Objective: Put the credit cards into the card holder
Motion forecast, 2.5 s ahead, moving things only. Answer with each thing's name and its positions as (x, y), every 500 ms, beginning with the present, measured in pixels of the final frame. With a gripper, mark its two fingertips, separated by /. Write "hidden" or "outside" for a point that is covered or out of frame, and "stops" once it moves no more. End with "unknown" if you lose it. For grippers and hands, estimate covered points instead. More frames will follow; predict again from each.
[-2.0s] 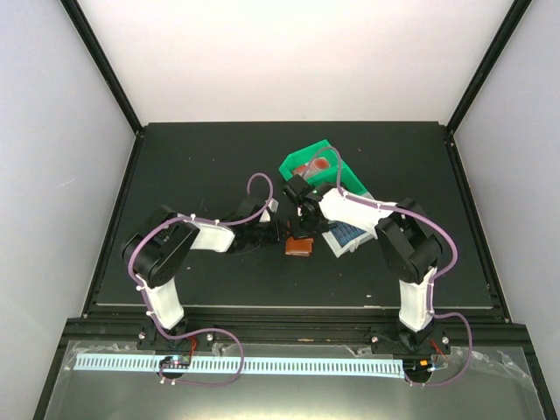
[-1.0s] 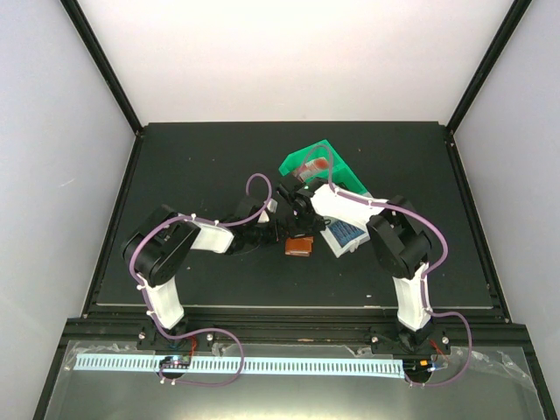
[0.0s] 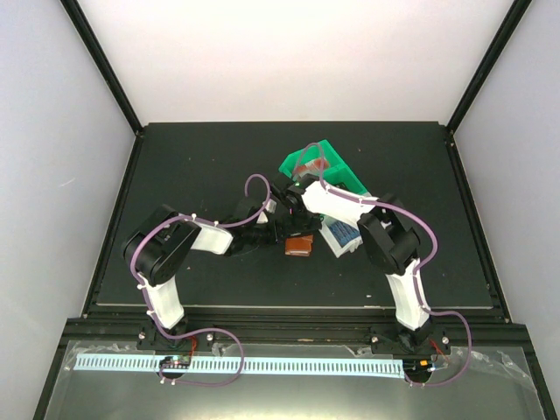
left gripper: (290, 230)/(289, 234) (288, 231)/(287, 234) (287, 232)/(286, 236) (286, 240)/(285, 243) (256, 223)/(254, 230) (203, 215)/(205, 223)
right gripper: (290, 235)/(289, 228) (290, 235)/(289, 228) (290, 236)/(289, 227) (294, 237)/(292, 226) (346, 232)/(346, 208) (420, 217)/(424, 203)

